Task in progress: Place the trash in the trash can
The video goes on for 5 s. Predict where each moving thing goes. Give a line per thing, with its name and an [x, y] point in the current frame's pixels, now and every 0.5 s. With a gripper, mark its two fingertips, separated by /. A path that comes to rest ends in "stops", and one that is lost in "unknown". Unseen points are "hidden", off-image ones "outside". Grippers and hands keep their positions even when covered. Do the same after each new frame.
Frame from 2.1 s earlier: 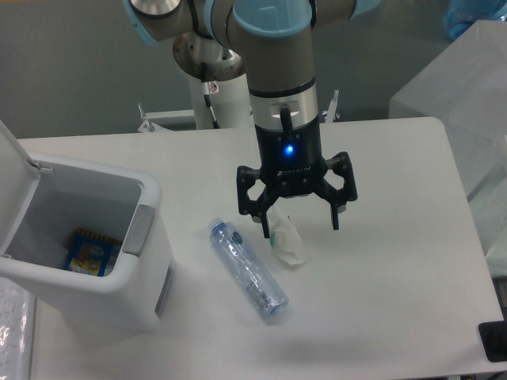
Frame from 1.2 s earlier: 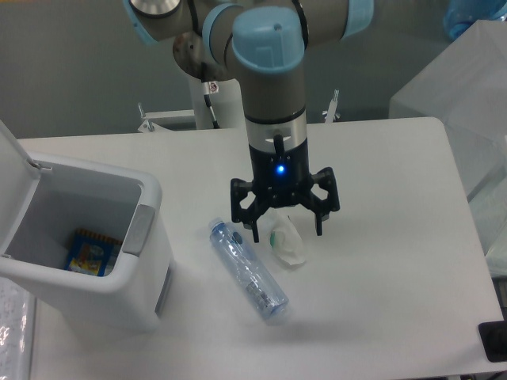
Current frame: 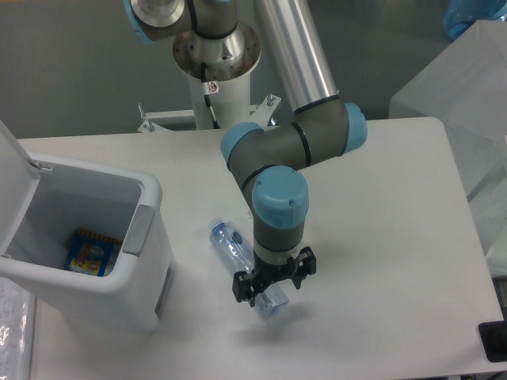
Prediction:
clear plastic bottle: [250, 271] [250, 271] [250, 271] [250, 271] [249, 271] [248, 271] [248, 270] [250, 269] [252, 269] [265, 278] [269, 279]
gripper: [296, 287]/[254, 303] [297, 292]/[256, 310] [297, 292]/[258, 311] [293, 301]/[254, 320] [293, 301]/[254, 319] [288, 301]/[255, 318] [286, 302]/[256, 316] [285, 304]/[258, 317] [285, 304]/[259, 316] [292, 301]/[264, 314] [336, 329]/[303, 346]

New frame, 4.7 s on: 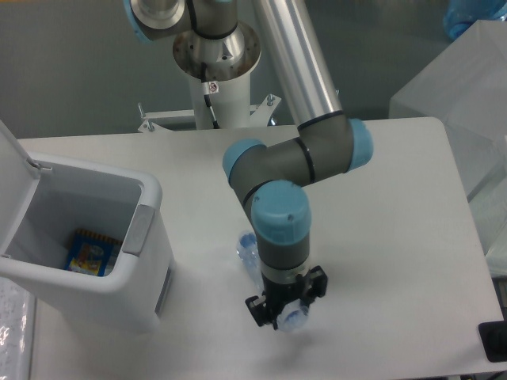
clear plastic bottle: [271, 283] [267, 277] [264, 272] [221, 237] [127, 203] [47, 213] [80, 239] [101, 240] stops
gripper: [302, 310]/[273, 324] [352, 330]/[315, 346] [343, 313]/[296, 326] [263, 258]/[205, 266] [165, 221]/[98, 222] [55, 236]/outside [55, 241]/outside [69, 239]/[11, 233] [154, 242]/[80, 241] [292, 222]/[240, 238] [311, 217]/[271, 236]

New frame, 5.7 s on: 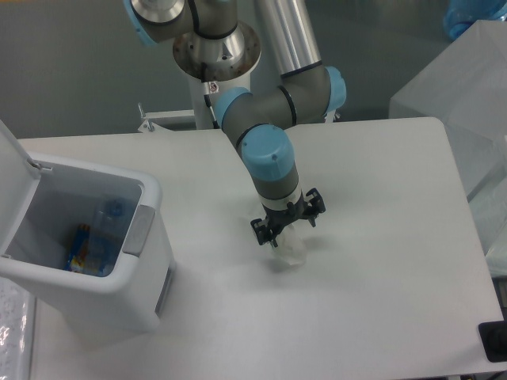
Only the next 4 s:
crumpled white plastic wrapper: [280, 236] [278, 237] [274, 240] [279, 246] [278, 268] [189, 242] [100, 216] [66, 220] [83, 259]
gripper: [312, 224]/[276, 243] [300, 233]/[286, 241] [298, 237]/[290, 241] [297, 245]/[296, 245] [306, 259]/[305, 259] [259, 225]/[257, 225] [117, 195]/[113, 195] [80, 206]/[73, 204] [115, 213]/[45, 196]

